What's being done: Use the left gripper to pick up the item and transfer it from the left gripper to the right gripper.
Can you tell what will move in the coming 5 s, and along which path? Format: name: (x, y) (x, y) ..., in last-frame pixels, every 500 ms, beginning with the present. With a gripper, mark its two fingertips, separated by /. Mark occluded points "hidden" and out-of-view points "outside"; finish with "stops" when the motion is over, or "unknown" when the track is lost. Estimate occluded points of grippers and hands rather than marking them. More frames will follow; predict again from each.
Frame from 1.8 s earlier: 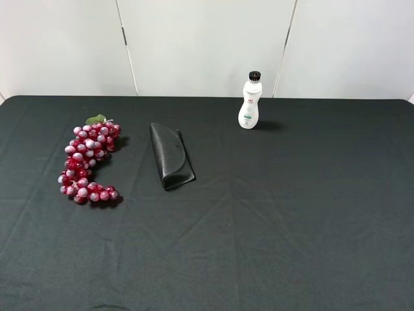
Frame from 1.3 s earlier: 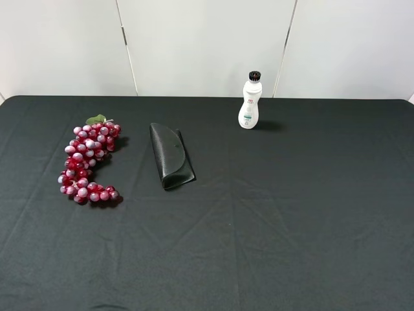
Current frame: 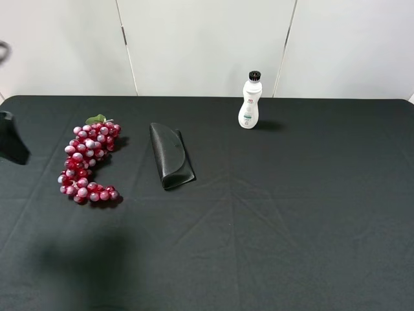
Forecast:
bunch of red grapes: (88, 161) (88, 162) (88, 163) (88, 163) (89, 165) (79, 137) (54, 97) (62, 78) (129, 78) (181, 112) (213, 103)
left gripper: (0, 178)/(27, 160) (24, 182)/(61, 165) (48, 187)/(96, 170) (65, 191)/(99, 181) (72, 185)/(88, 181) (66, 136)/(78, 137) (42, 88)/(53, 88) (58, 70)/(70, 69) (125, 72)/(135, 73) (175, 107)/(176, 115) (200, 98)/(203, 108)

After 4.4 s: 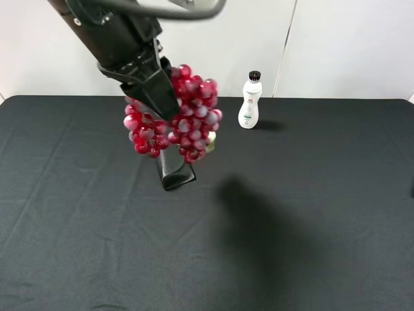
bunch of red grapes: (177, 113) (210, 104) (226, 100) (228, 97) (232, 91) (232, 89) (233, 89) (233, 90) (233, 91) (233, 94) (242, 94)
left gripper: (171, 108)/(173, 115) (197, 99)/(200, 109) (210, 95)/(214, 105) (217, 91)/(221, 101) (227, 83)/(231, 93) (225, 73)/(231, 86) (217, 55)/(228, 78) (152, 44)/(168, 75) outside outside outside
right gripper: outside (301, 137)/(342, 106) (260, 141)/(298, 105) (227, 135)/(256, 103) (216, 120)/(232, 102) (219, 115)/(231, 102) (220, 115)/(232, 102) (221, 115)/(232, 102) (221, 115)/(232, 102) (221, 115)/(232, 102) (231, 112)/(242, 101)

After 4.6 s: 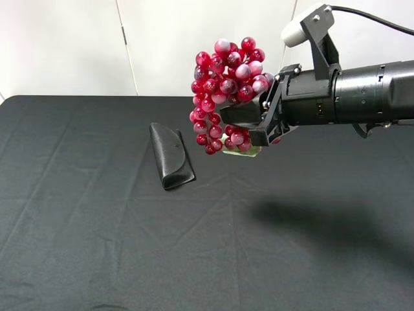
bunch of red grapes: (233, 94) (244, 94) (255, 95) (273, 105) (273, 122) (280, 139) (311, 159) (328, 183) (310, 208) (307, 209) (307, 209)
right gripper: (221, 115)/(232, 102) (233, 112)/(245, 101) (245, 108)/(257, 99) (260, 117)/(272, 109) (260, 132)/(273, 124) (266, 147)/(280, 140) (295, 164)/(310, 158) (311, 184)/(330, 179) (302, 189)/(349, 187) (310, 184)/(362, 181) (352, 194)/(411, 191)

